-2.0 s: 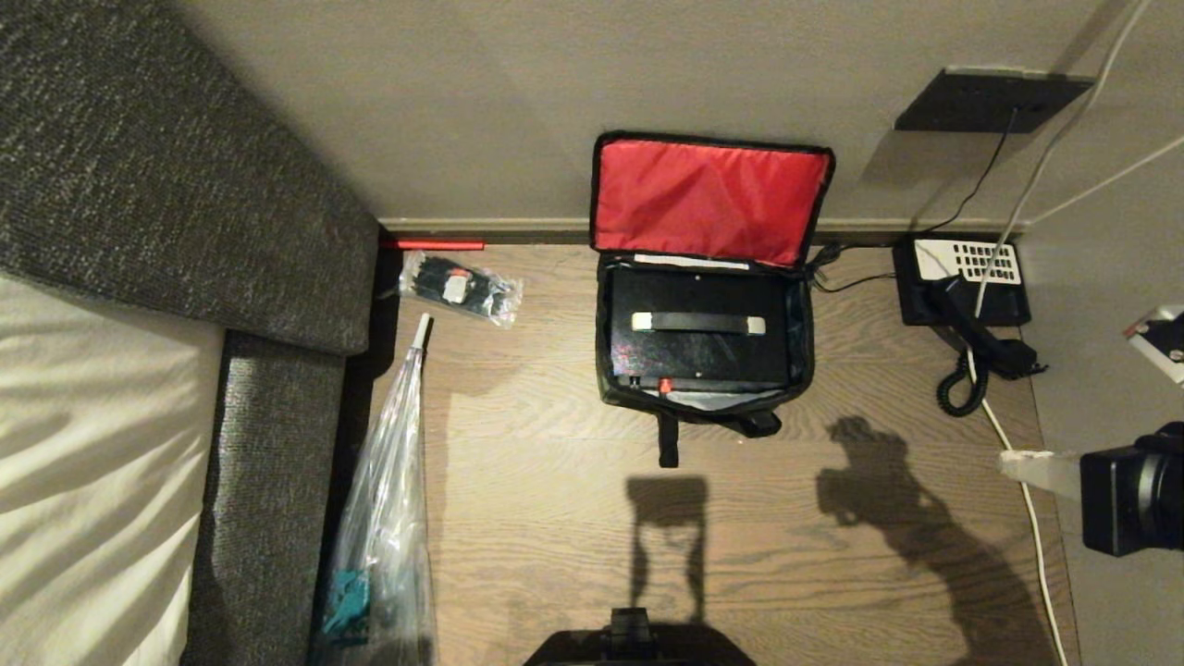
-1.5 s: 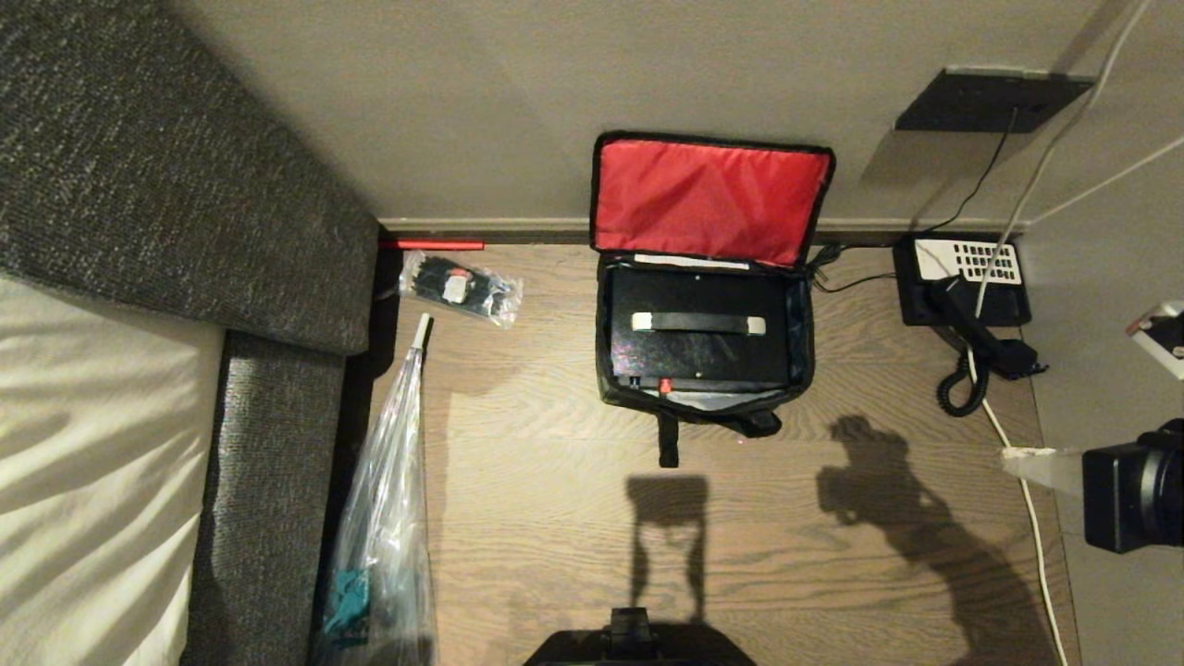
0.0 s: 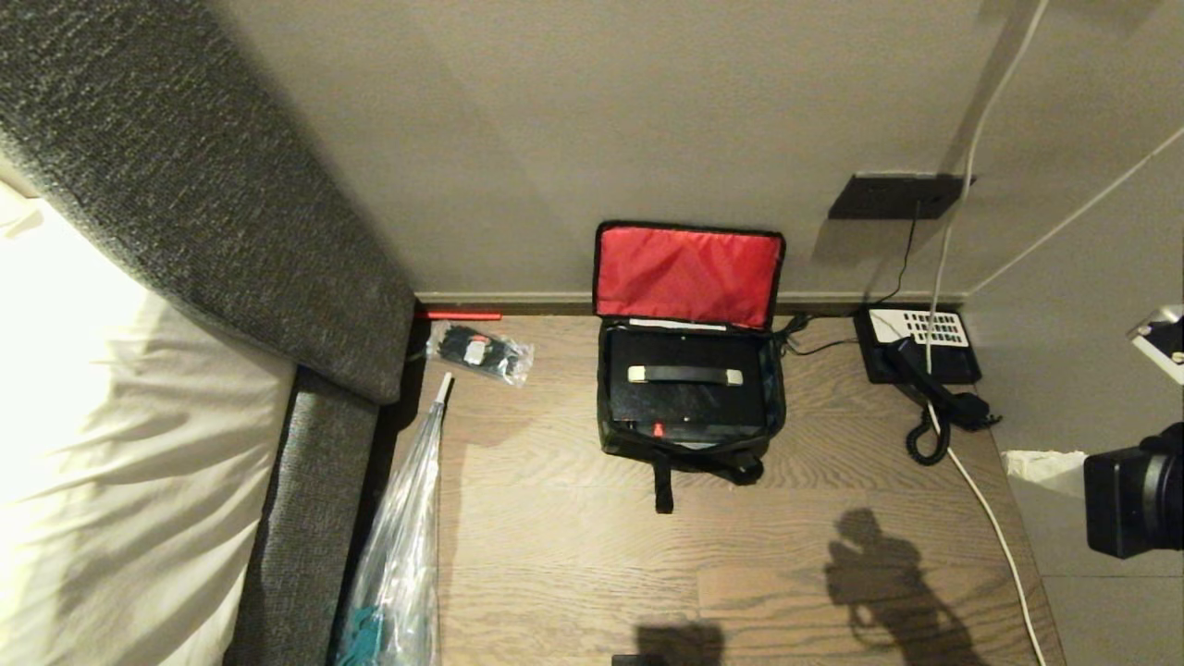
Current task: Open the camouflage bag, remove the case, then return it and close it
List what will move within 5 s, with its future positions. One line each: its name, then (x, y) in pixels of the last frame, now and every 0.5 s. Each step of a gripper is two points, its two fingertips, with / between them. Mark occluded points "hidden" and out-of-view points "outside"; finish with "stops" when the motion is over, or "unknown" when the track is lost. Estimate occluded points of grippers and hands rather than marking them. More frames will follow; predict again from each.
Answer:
robot's right gripper: (994, 465)/(996, 465) (983, 480)/(994, 474) (860, 453)/(907, 408) (730, 465)/(770, 403) (708, 454)/(730, 385) (695, 439)/(712, 376) (691, 423)/(709, 366) (688, 413)/(702, 358) (685, 395)/(693, 342) (685, 388)/(692, 338) (689, 378)/(698, 329)

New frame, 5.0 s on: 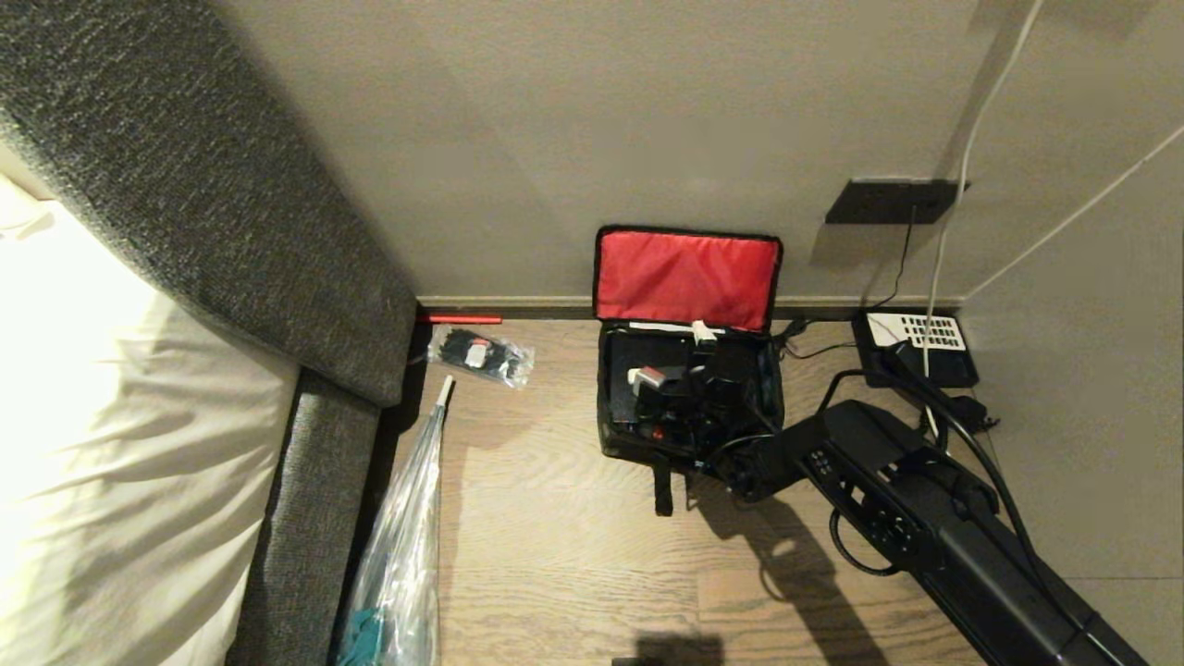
black case with handle: (686, 390) (686, 390) (690, 390) (686, 388) (670, 384) (655, 378) (660, 364) (666, 352) (701, 341) (739, 329) (775, 323)
camouflage bag with red lining: (688, 352) (688, 352) (694, 352) (690, 351) (671, 350) (653, 350) stops
robot's right gripper: (689, 378)/(698, 329) (695, 378)/(701, 341) (698, 359)/(699, 354) (684, 357)/(685, 353) (667, 346)/(668, 342) (654, 330)/(655, 325) (659, 313)/(660, 309) (663, 298)/(665, 293) (682, 286)/(684, 280) (736, 273)/(738, 267) (798, 261)/(801, 255)

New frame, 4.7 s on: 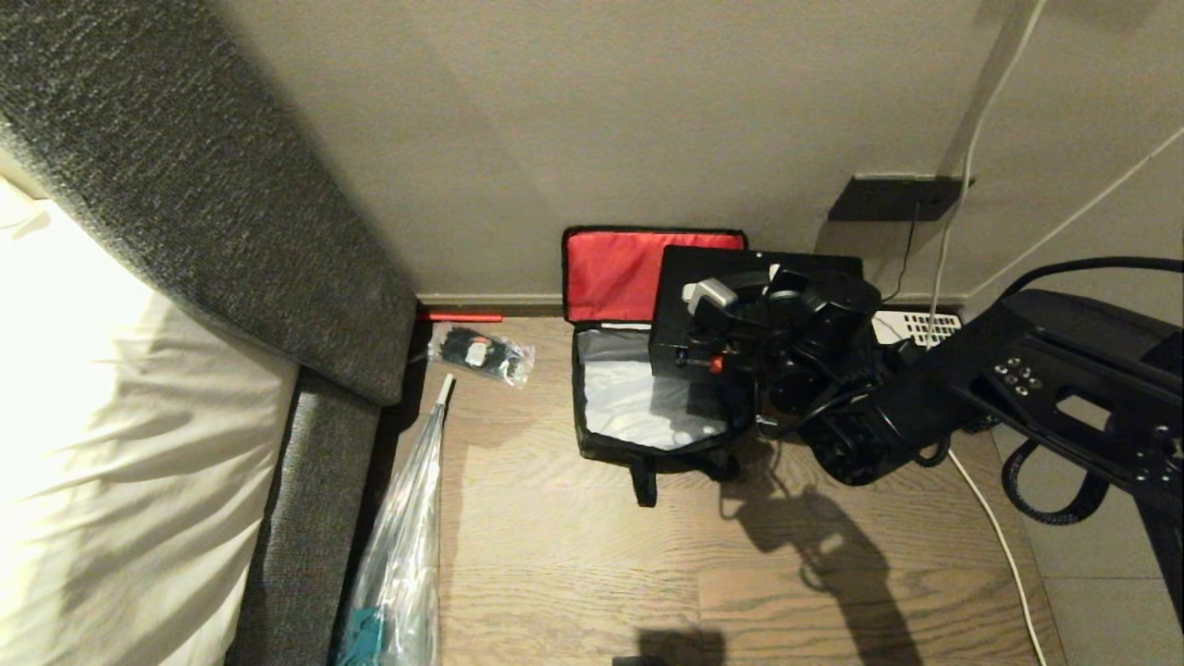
black case with handle: (758, 324) (790, 323) (821, 322) (849, 324) (865, 332) (880, 341) (868, 355) (854, 380) (849, 397) (849, 405) (849, 409)
robot's right gripper: (765, 265)/(768, 259) (822, 258)/(826, 252) (865, 257)/(868, 251) (894, 260)/(897, 254) (917, 268)/(921, 262) (923, 284)/(927, 279) (905, 302)/(908, 297) (882, 332)/(885, 327) (876, 357)/(879, 352) (878, 371)/(881, 366) (870, 406)/(885, 373)

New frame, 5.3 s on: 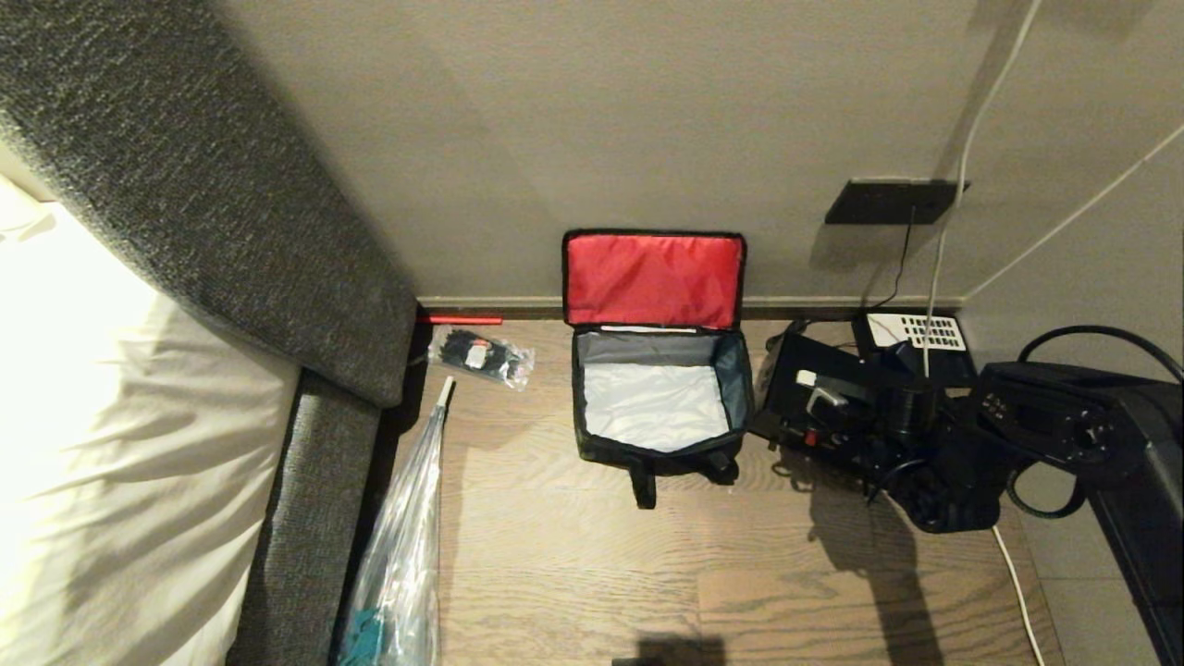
robot's right gripper: (875, 426)/(895, 381) (923, 398)/(934, 377) (1061, 425)/(1064, 423) (1092, 494)/(1095, 493) (974, 447)/(976, 446) (884, 419)/(897, 398) (853, 405)/(870, 359) (865, 402)/(889, 351) (866, 412)/(896, 363) (853, 411)/(884, 364) (856, 409)/(888, 363)

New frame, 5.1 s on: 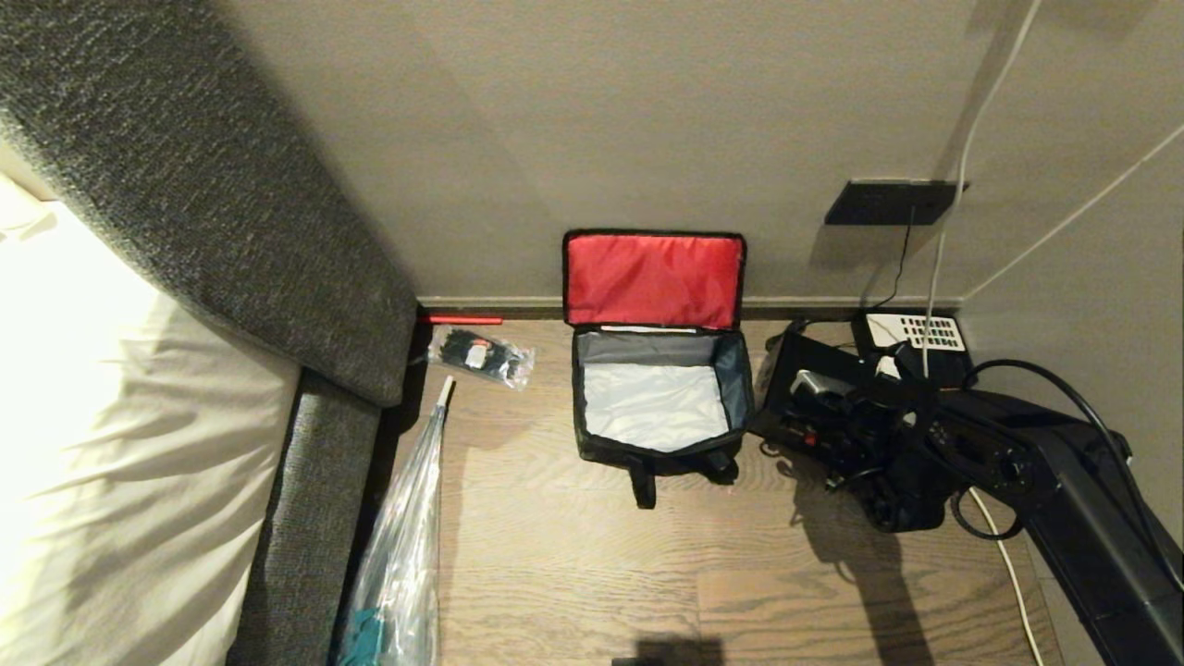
black case with handle: (849, 409) (849, 409) (849, 409) (849, 409) (851, 413) (852, 405) (856, 390) (866, 369) (875, 336) (851, 320) (797, 312)
robot's right gripper: (858, 409)/(889, 364) (865, 398)/(898, 354) (865, 393)/(899, 350) (869, 388)/(886, 365) (877, 385)/(881, 381) (877, 370)/(880, 366) (883, 351)/(887, 348) (901, 320)/(905, 316) (919, 278)/(924, 273) (882, 247)/(887, 241) (822, 239)/(826, 232)

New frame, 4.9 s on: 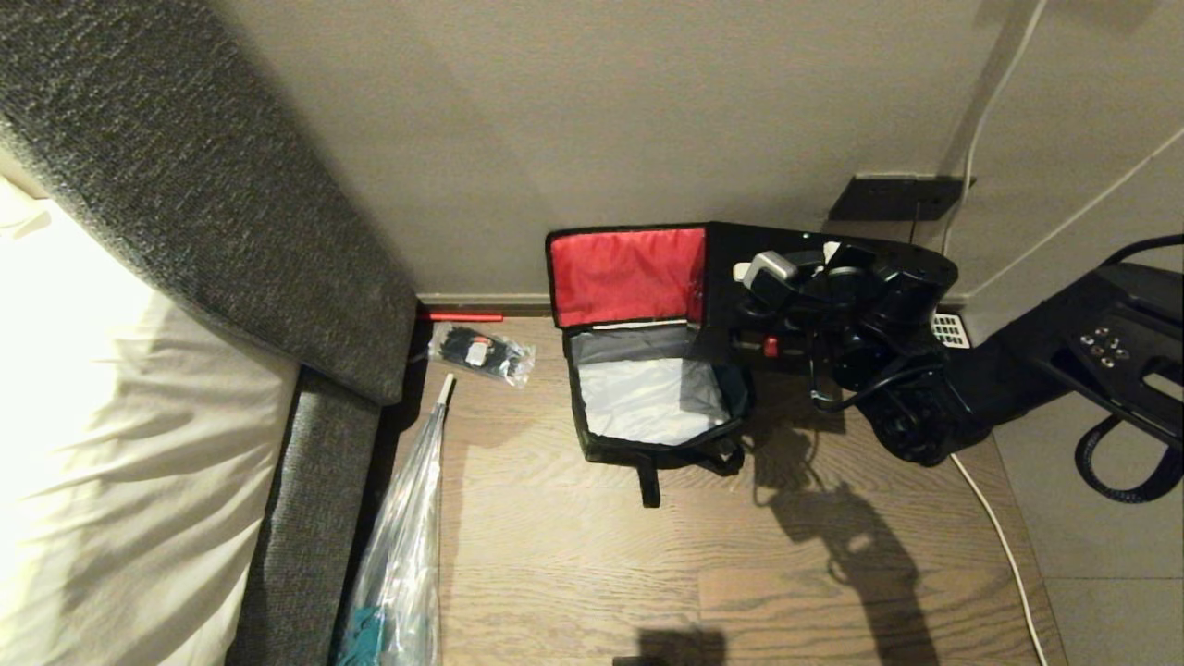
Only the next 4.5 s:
black case with handle: (801, 311) (768, 320) (734, 329) (703, 338) (690, 355) (678, 369) (674, 372) (672, 374) (670, 381) (663, 397)
robot's right gripper: (827, 239)/(831, 233) (791, 245)/(795, 239) (749, 263)/(752, 256) (706, 273)/(709, 267) (686, 294)/(689, 288) (678, 311)/(680, 305) (670, 310)/(672, 305) (666, 315)/(668, 310) (663, 327)/(665, 322) (659, 344)/(661, 339)

